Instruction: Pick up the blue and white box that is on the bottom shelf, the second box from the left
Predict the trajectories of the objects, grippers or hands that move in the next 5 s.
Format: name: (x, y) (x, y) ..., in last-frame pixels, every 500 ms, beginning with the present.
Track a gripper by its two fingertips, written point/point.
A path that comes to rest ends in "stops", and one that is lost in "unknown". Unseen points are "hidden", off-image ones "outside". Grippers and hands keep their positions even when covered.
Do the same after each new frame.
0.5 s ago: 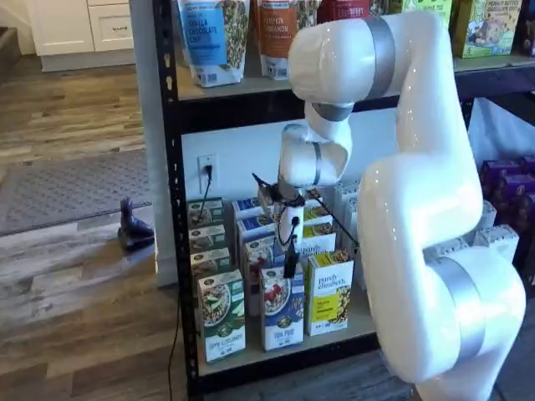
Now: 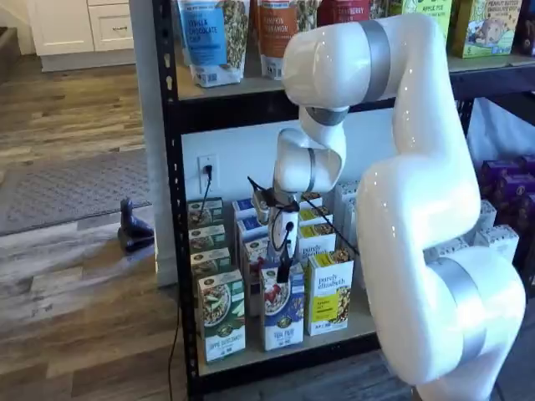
gripper: (282, 282)/(278, 266) (281, 282)/(278, 266) (281, 282)/(278, 266) (281, 283)/(278, 266) (284, 286)/(280, 269) (286, 292)/(282, 276) (285, 297)/(281, 281) (284, 298)/(281, 287) stops

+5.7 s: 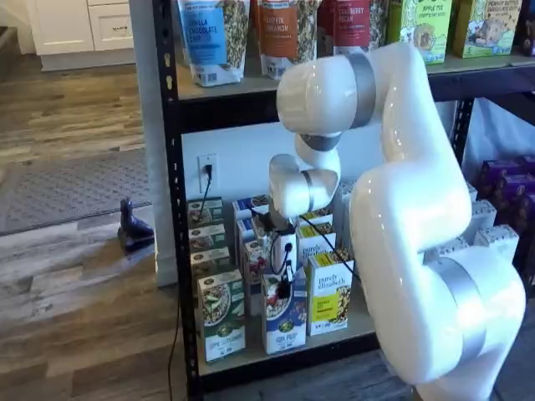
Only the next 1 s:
blue and white Flax Plus box: (284, 312) (293, 315) (302, 318)
gripper: (283, 298)/(281, 288) (292, 301)/(290, 291) (301, 304)/(298, 294)

